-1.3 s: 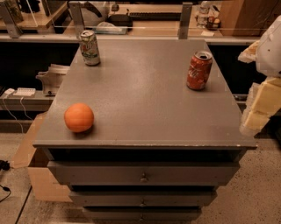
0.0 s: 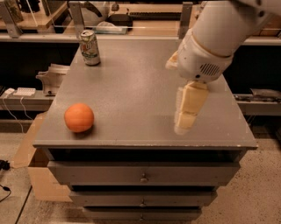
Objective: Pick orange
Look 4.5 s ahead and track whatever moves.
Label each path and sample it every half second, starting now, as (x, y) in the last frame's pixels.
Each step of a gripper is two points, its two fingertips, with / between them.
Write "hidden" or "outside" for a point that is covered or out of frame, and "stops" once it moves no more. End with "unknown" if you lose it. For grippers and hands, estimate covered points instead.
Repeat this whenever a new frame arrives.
orange: (79, 118) (79, 118) (79, 118) (79, 118) (79, 118) (79, 118) (79, 118) (78, 117) (79, 112) (81, 109)
robot gripper: (180, 132)/(166, 67) (159, 134)/(148, 70) (151, 134)/(141, 71) (126, 137)/(115, 78) (107, 140)/(95, 84) (98, 142)/(84, 87) (89, 143)/(73, 90) (79, 136)/(69, 101) (78, 130)/(69, 101) (80, 125)/(70, 97)

